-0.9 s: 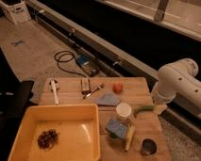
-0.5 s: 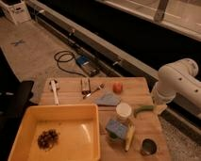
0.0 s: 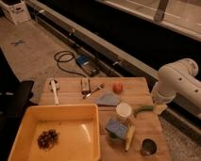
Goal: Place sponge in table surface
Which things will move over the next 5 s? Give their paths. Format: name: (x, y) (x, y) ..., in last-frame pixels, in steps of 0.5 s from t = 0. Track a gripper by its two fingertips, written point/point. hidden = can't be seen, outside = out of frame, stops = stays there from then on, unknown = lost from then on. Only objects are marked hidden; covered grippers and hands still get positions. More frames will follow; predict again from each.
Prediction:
robot's right gripper: (156, 114)/(151, 96) (156, 114)/(151, 96) (156, 114)/(151, 96) (155, 114)/(151, 96) (148, 115)/(142, 96) (127, 121)/(118, 102) (126, 121)/(117, 103) (121, 130)/(113, 111) (119, 137)/(112, 118) (118, 134)/(111, 114) (114, 132)/(105, 113)

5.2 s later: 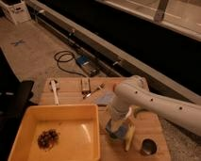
blue sponge: (117, 129) (117, 129) (117, 129) (117, 127) (122, 120) (131, 103) (136, 83) (137, 77) (136, 74) (134, 72) (136, 84)
robot's right gripper: (113, 131)/(104, 113) (114, 132)/(104, 116) (110, 128)/(106, 122) (109, 123)/(108, 121) (112, 114)/(112, 113) (123, 96)/(123, 94) (132, 74)/(132, 72) (134, 70)/(134, 69) (132, 65)/(132, 64) (131, 64)/(132, 63) (135, 78)/(136, 77)

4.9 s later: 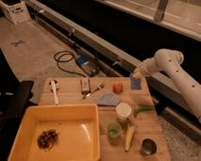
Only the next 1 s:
blue sponge: (136, 82) (137, 91) (134, 92)
robot's right gripper: (135, 76)/(135, 75) (136, 84)/(137, 81) (133, 89)/(136, 78)

